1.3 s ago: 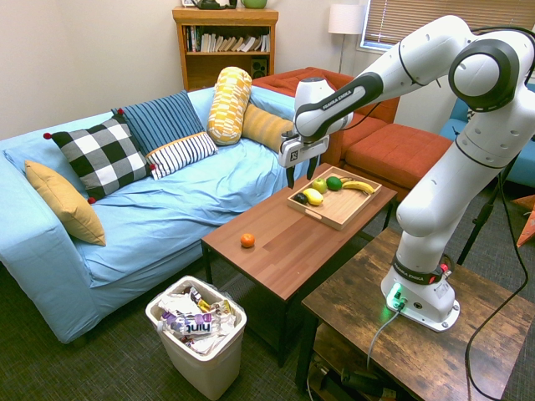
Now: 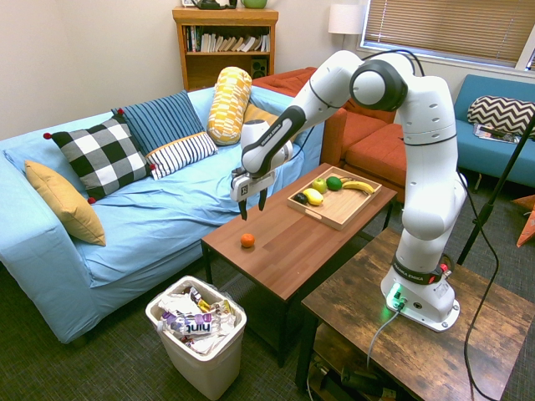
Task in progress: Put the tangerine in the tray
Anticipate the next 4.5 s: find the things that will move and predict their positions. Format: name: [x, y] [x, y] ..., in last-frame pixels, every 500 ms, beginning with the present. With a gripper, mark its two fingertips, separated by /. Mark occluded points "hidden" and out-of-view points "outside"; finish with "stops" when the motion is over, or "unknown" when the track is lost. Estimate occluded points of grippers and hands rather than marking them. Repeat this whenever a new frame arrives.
orange tangerine: [247, 241] [247, 241] [247, 241] [248, 234] [248, 222] [284, 177] [323, 171] [334, 187] [340, 201] [341, 202]
robot gripper: [245, 220]/[261, 210] [240, 240]/[256, 229] [240, 247]/[255, 236] [241, 239]/[254, 230] [243, 226]/[253, 219] [279, 180]/[289, 174] [318, 173]/[328, 169] [329, 188]/[339, 185] [335, 203]/[345, 198] [335, 204]/[346, 200]

